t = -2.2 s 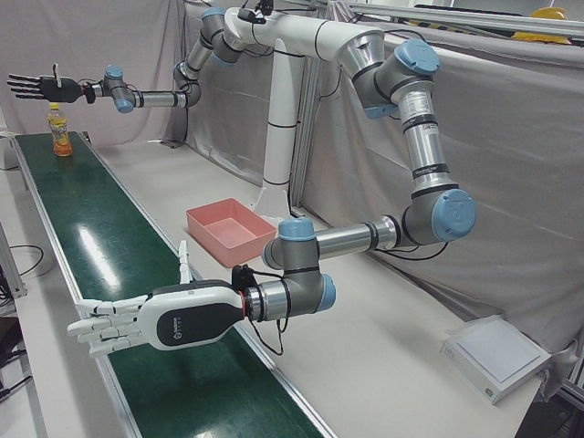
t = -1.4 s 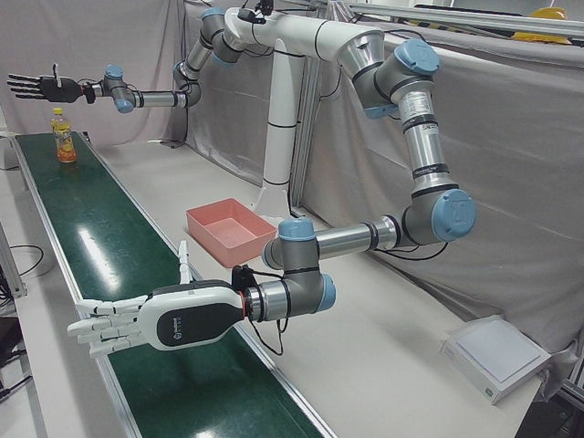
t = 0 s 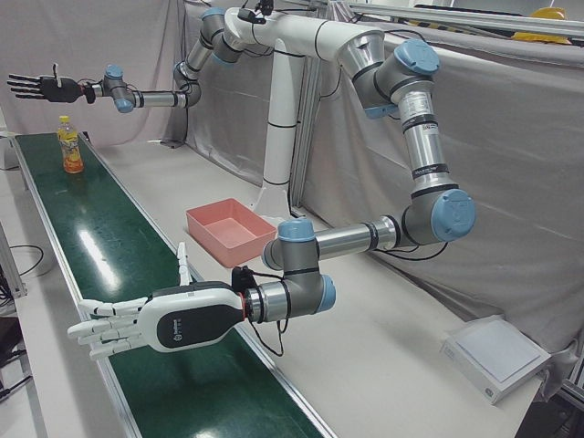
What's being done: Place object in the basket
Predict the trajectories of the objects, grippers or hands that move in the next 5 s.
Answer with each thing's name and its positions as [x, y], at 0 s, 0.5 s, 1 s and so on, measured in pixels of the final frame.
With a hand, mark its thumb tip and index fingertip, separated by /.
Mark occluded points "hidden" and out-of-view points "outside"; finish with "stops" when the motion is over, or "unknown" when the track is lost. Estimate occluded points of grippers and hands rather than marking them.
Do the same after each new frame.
orange drink bottle with yellow cap: [69, 146] [73, 150] [76, 154] [79, 158] [82, 162] [85, 167] [88, 172] [91, 177] [95, 182] [99, 188] [103, 194]
right robot hand: [182, 245]/[80, 304] [182, 245]/[80, 304] [182, 244]/[80, 304] [182, 244]/[80, 303] [182, 244]/[80, 303] [182, 244]/[79, 303] [182, 244]/[78, 304] [182, 243]/[78, 303] [177, 239]/[73, 295] [164, 228]/[59, 276] [151, 217]/[44, 256]

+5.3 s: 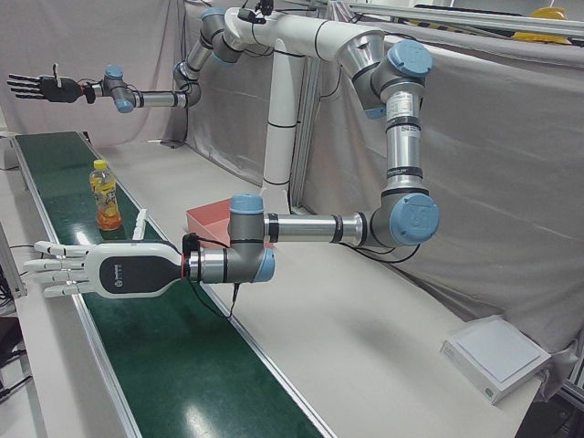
orange drink bottle with yellow cap: [105, 197] [110, 204] [114, 210] [119, 218] [124, 225] [130, 233] [136, 240] [140, 244] [145, 249] [149, 242] [161, 222]
right robot hand: [143, 211]/[36, 245] [146, 208]/[43, 242] [148, 206]/[49, 239] [150, 208]/[52, 239] [152, 210]/[55, 238] [155, 212]/[60, 239] [159, 216]/[72, 241] [157, 219]/[90, 240] [155, 222]/[108, 239] [156, 215]/[121, 229] [169, 198]/[138, 210]

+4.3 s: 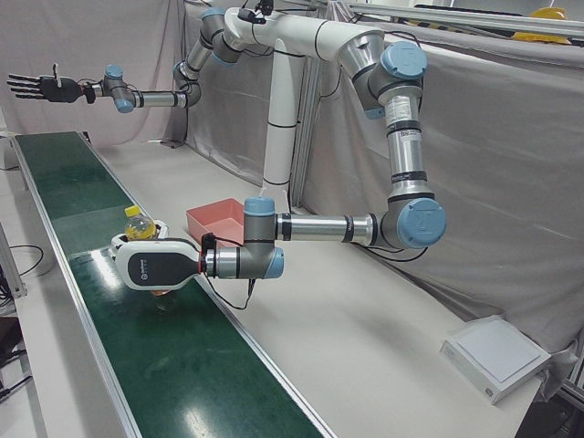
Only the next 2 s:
orange drink bottle with yellow cap: [148, 252] [151, 228] [177, 212] [202, 197] [220, 186]
right robot hand: [154, 224]/[119, 238] [159, 202]/[126, 215] [184, 191]/[155, 201] [208, 179]/[185, 187] [225, 171]/[205, 178]

